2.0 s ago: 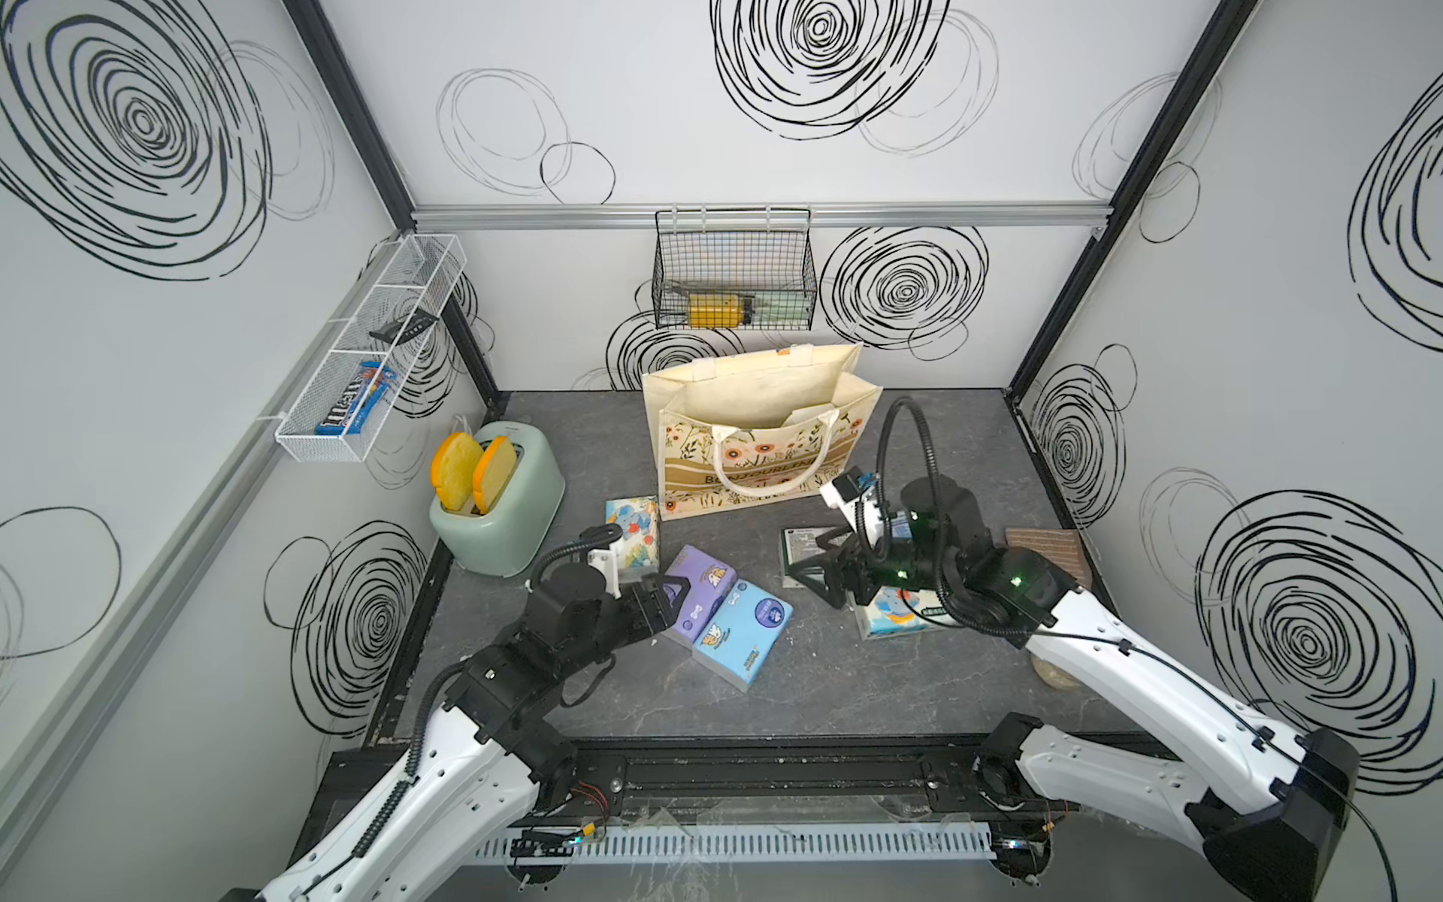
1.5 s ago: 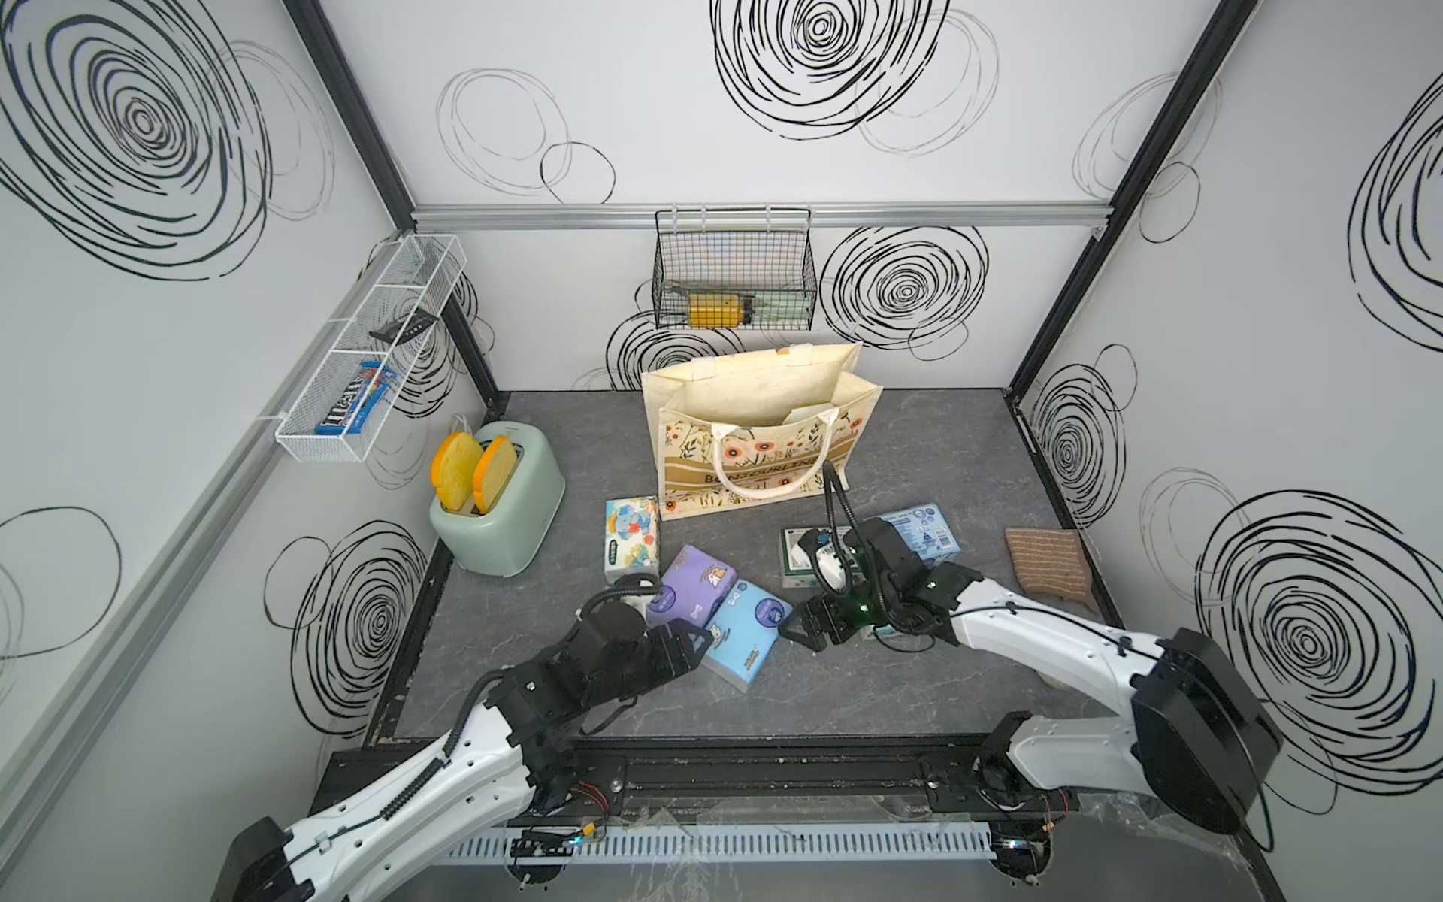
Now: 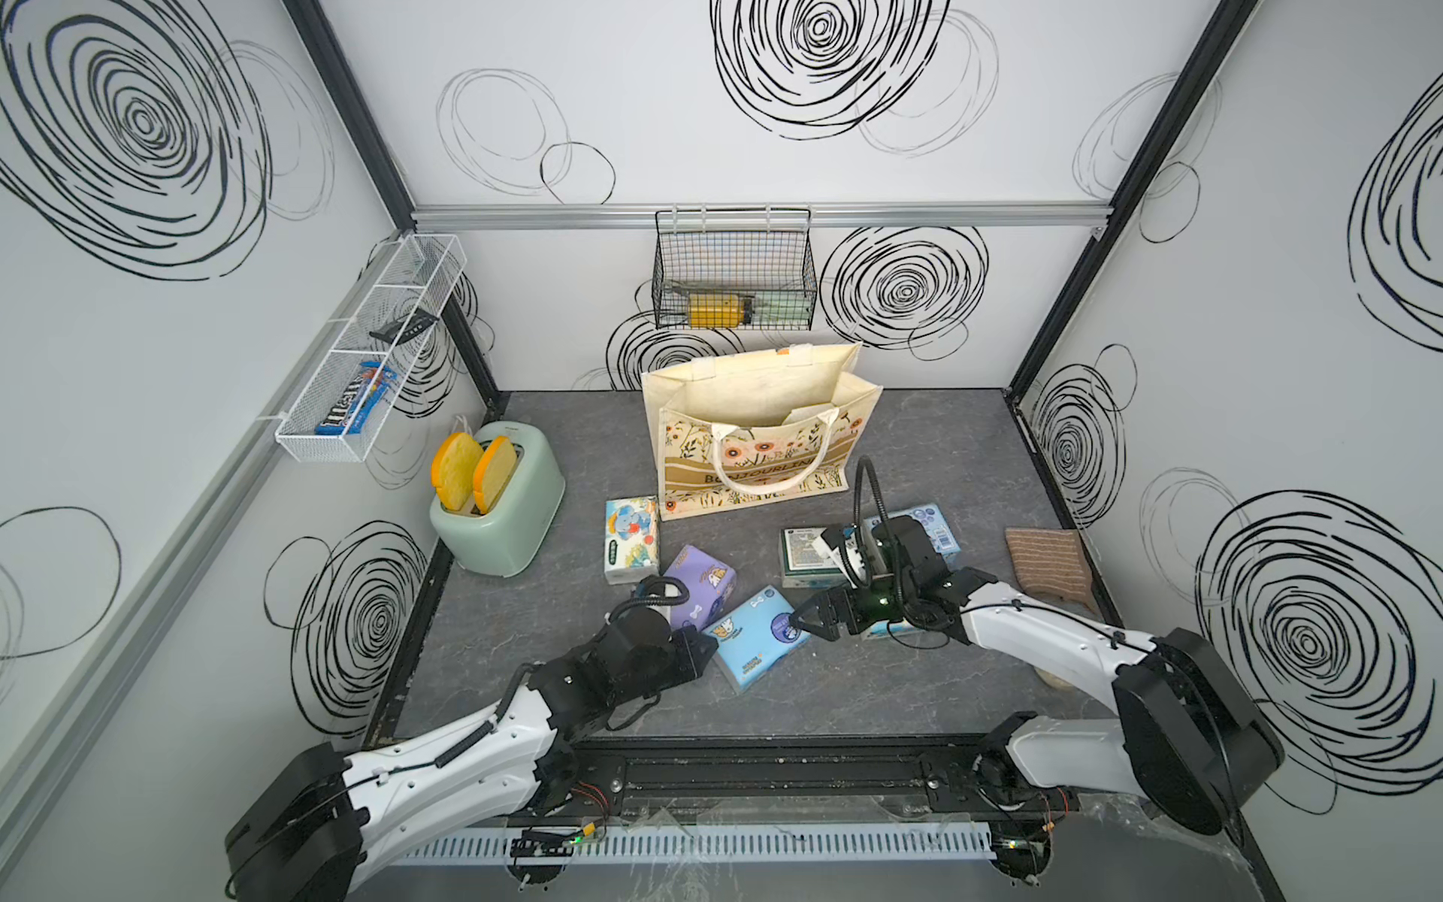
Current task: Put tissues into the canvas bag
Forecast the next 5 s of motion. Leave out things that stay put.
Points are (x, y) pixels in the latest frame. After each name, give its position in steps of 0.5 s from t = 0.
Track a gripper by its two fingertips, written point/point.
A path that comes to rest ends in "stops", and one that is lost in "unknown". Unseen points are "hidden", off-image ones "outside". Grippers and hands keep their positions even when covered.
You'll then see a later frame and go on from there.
robot's left gripper: (714, 643)/(715, 643) (701, 640)/(742, 629) (710, 653)/(744, 641) (722, 648)/(737, 643) (735, 638)/(737, 637) (736, 603)/(737, 603) (702, 593)/(734, 590) (710, 648)/(745, 646) (712, 653)/(744, 651) (715, 652)/(744, 649) (727, 656)/(749, 649)
robot's right gripper: (790, 621)/(817, 608) (801, 621)/(825, 605) (803, 626)/(828, 611) (805, 623)/(830, 609) (807, 623)/(832, 608) (815, 632)/(842, 621) (810, 646)/(834, 643) (805, 639)/(833, 653) (782, 636)/(805, 650) stops

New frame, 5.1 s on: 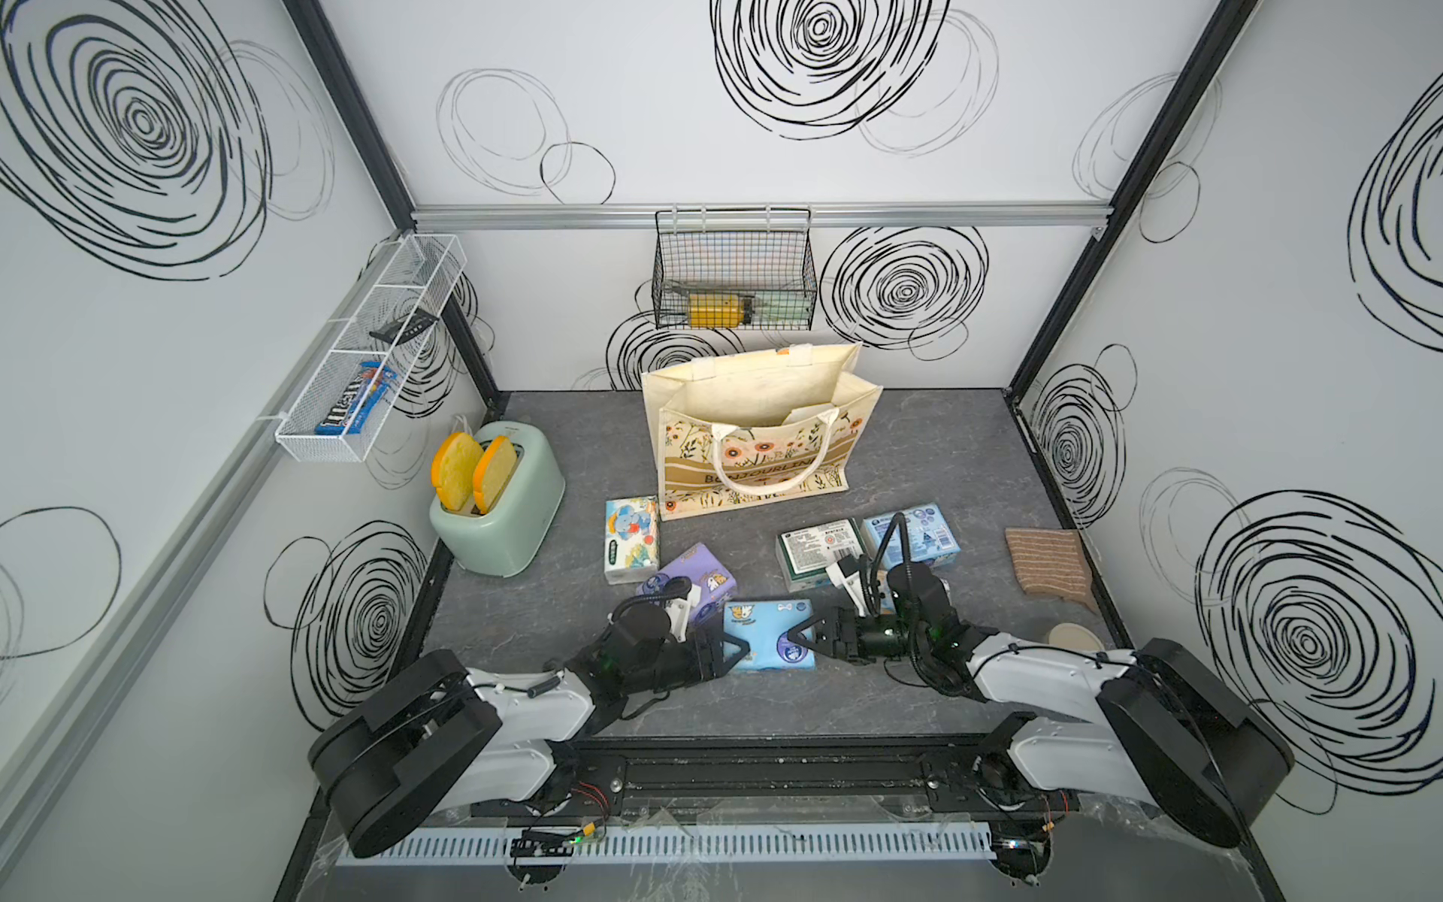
light blue tissue pack with purple logo: (769, 636) (763, 632) (765, 633) (758, 635) (755, 636) (762, 555) (773, 421) (764, 365) (748, 399) (745, 465) (758, 510)
floral canvas bag: (758, 433) (758, 433) (758, 433) (758, 433) (758, 433) (758, 433) (758, 433) (758, 433) (757, 434) (764, 460) (780, 499)
robot's left gripper: (729, 657)/(750, 649) (731, 660)/(750, 651) (734, 662)/(752, 653) (730, 666)/(749, 658) (724, 664)/(744, 656) (705, 582)/(724, 580) (653, 544)/(684, 552) (645, 566)/(678, 578) (647, 572)/(681, 587) (646, 573)/(682, 588) (666, 576)/(702, 586)
robot's right gripper: (787, 637)/(807, 644) (787, 640)/(802, 643) (783, 636)/(804, 634) (776, 643)/(790, 637) (784, 645)/(790, 642) (800, 586)/(806, 583) (826, 407)/(832, 406) (797, 372)/(804, 367) (789, 392)/(804, 371) (798, 373)/(825, 342) (817, 496)/(842, 475)

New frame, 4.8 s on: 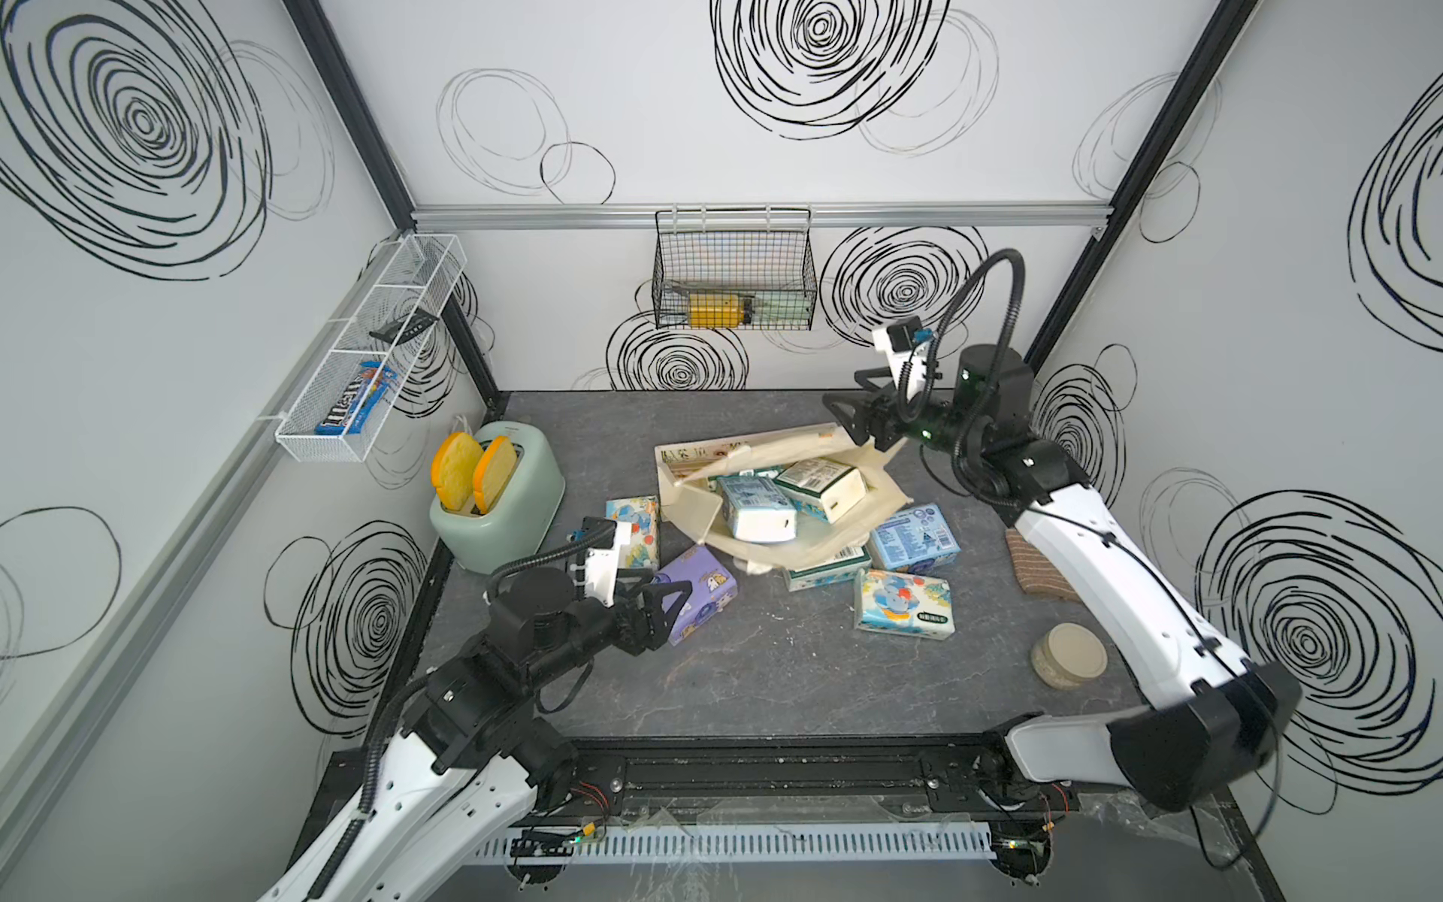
light blue tissue pack with purple logo: (758, 510) hidden hidden hidden (755, 545) (752, 540) (747, 524) (756, 499) (748, 483) (738, 481) hidden
purple tissue pack: (690, 593) (680, 595) (669, 597) (669, 598) (670, 598) (670, 598) (674, 598) (677, 594) (675, 621) (672, 640) (672, 640)
floral canvas bag: (778, 496) (783, 504) (788, 512) (787, 520) (785, 525) (783, 522) (774, 506) (767, 461) (760, 442) stops
robot's left gripper: (652, 573)/(690, 586) (689, 578)/(724, 589) (768, 571)/(804, 613) (794, 544)/(795, 546) (765, 476)/(767, 477) (768, 466)/(769, 467) (762, 438)/(764, 439) (724, 356)/(726, 356) (711, 362)/(714, 363) (708, 351)/(726, 360) (667, 320)/(730, 334)
robot's right gripper: (824, 398)/(855, 376) (832, 573)/(859, 560) (874, 585)/(904, 576) (869, 638)/(886, 635) (855, 620)/(867, 635) (842, 597)/(856, 614) (833, 561)/(834, 562) (844, 496)/(844, 498) (834, 452)/(834, 454) (837, 471)/(837, 473) (826, 435)/(827, 437)

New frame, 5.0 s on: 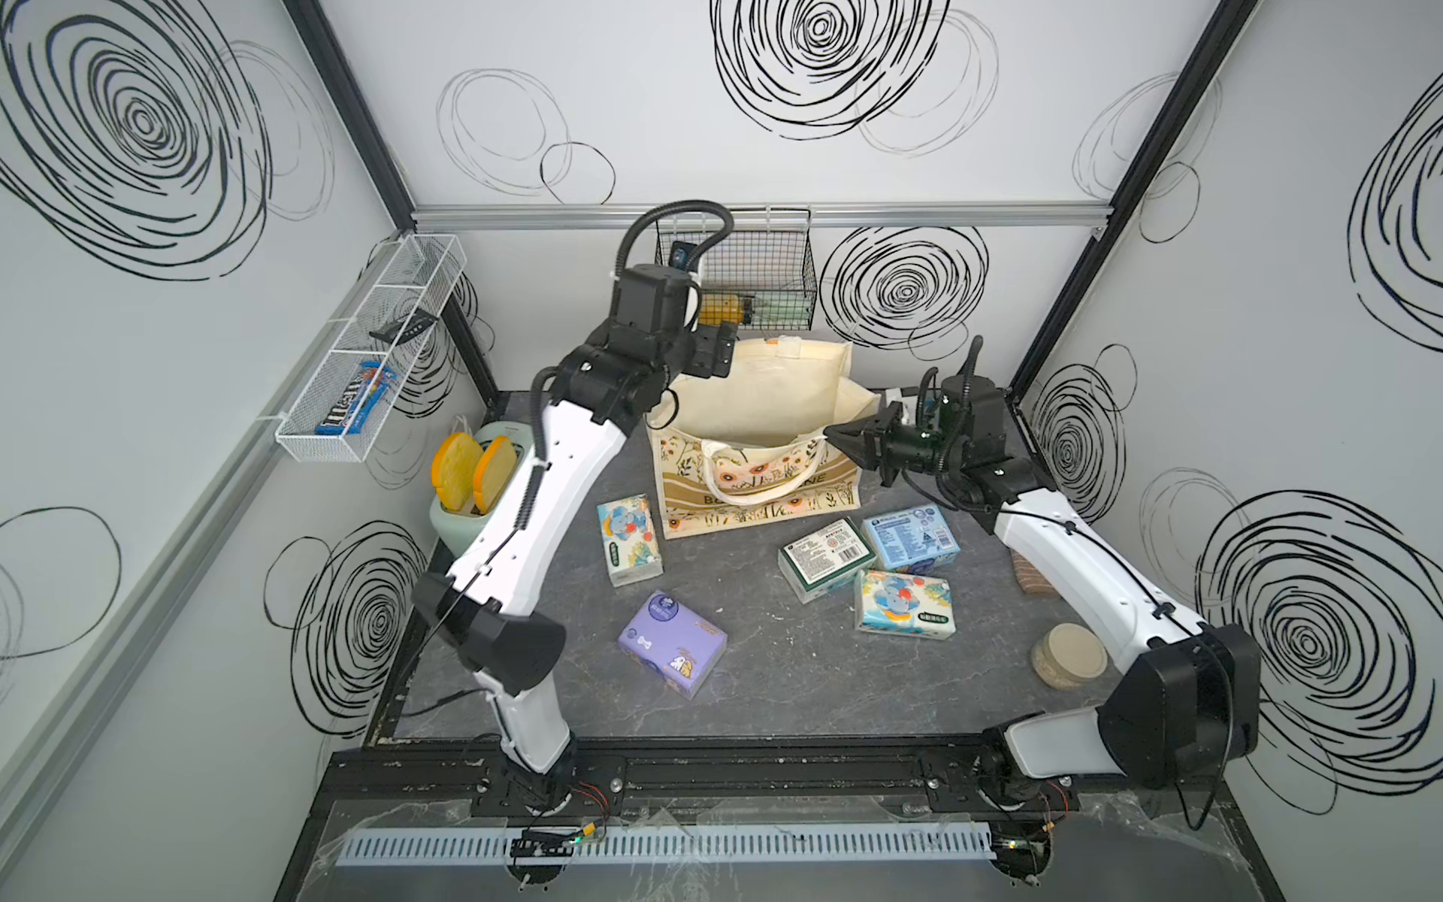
purple tissue pack: (672, 640) (672, 640) (672, 640) (672, 640) (672, 642) (673, 646) (674, 651) (681, 653) (705, 656) (714, 652) (723, 642)
robot's left gripper: (662, 318)/(726, 331) (643, 406)/(706, 416) (636, 473)/(693, 479) (638, 546)/(685, 540) (633, 661)/(669, 630) (645, 678)/(674, 645) (646, 666)/(670, 639) (650, 656)/(670, 632) (687, 675)/(709, 653) (697, 681)/(717, 659) (670, 650)/(699, 627)
robot's right gripper: (826, 431)/(826, 433) (823, 435)/(828, 460) (839, 459)/(855, 478) (768, 590)/(790, 570) (725, 663)/(754, 635) (691, 654)/(718, 627) (690, 668)/(705, 652) (705, 669)/(712, 657) (707, 660)/(727, 651) (719, 651)/(732, 647) (730, 647)/(740, 639)

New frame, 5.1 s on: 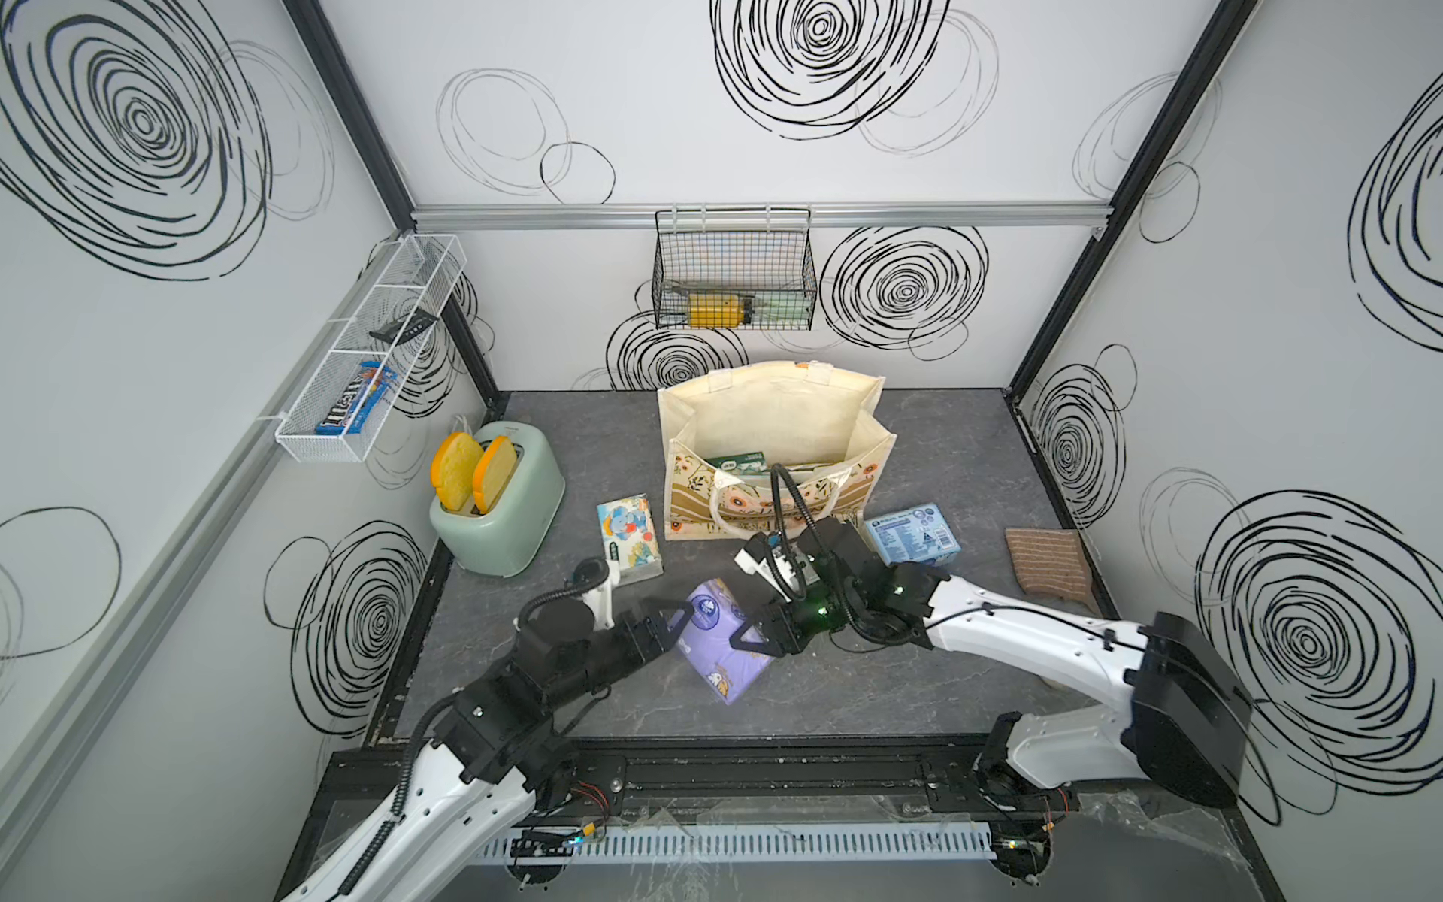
purple tissue pack: (724, 640) (812, 361) (791, 446) stops
multicolored tissue pack: hidden (904, 604) (904, 604) (904, 604) (904, 604) (904, 604) (889, 610) (871, 607) (840, 618) (794, 621) (786, 626)
robot's left gripper: (662, 629)/(692, 609) (656, 578)/(692, 575) (654, 580)/(688, 576) (666, 569)/(696, 562) (725, 601)/(759, 605) (788, 643)/(826, 653) (835, 619)/(875, 627) (834, 610)/(874, 619) (810, 632)/(830, 634) (753, 633)/(773, 633) (752, 639)/(773, 641)
robot's right gripper: (732, 641)/(743, 631) (824, 381)/(839, 371) (814, 401)/(856, 387) (846, 395)/(893, 382) (925, 505)/(965, 517) (927, 578)/(962, 615) (900, 590)/(929, 620) (890, 594)/(911, 609) (872, 610)/(885, 618) (856, 630)/(870, 636) (817, 638)/(836, 643)

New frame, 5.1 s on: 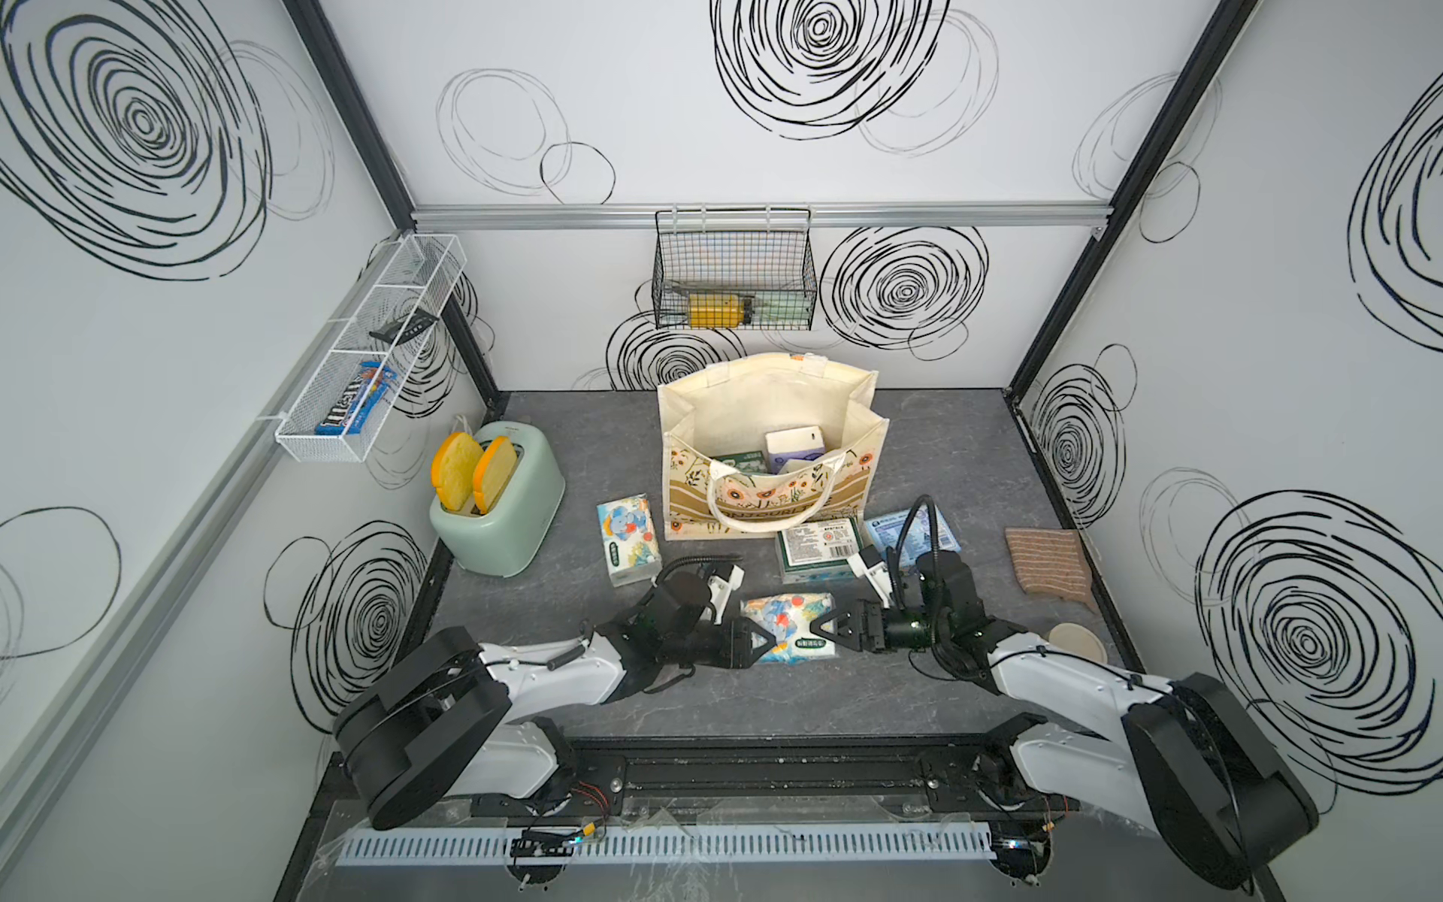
multicolored tissue pack: (787, 627) (792, 629) (802, 529) (778, 372) (758, 456) (733, 456) (733, 456) (733, 456) (733, 456) (733, 456) (742, 467)
multicolored tissue pack: (629, 539) (629, 539) (629, 539) (629, 539) (629, 539) (629, 539) (629, 539) (629, 539) (634, 543) (649, 571) (726, 598)
robot's left gripper: (754, 641)/(775, 643) (751, 641)/(784, 644) (684, 555)/(719, 561) (669, 564)/(700, 592) (671, 567)/(701, 598) (665, 561)/(701, 579) (593, 561)/(640, 535) (569, 512)/(615, 481) (578, 531)/(626, 504) (596, 565)/(644, 538) (646, 598)/(699, 578)
robot's right gripper: (810, 629)/(827, 633) (808, 626)/(816, 626) (836, 542)/(842, 536) (804, 370)/(818, 364) (779, 377)/(812, 370) (851, 431)/(885, 413) (845, 610)/(860, 590) (851, 639)/(861, 617) (856, 638)/(864, 614) (858, 634)/(867, 611) (852, 635)/(863, 622)

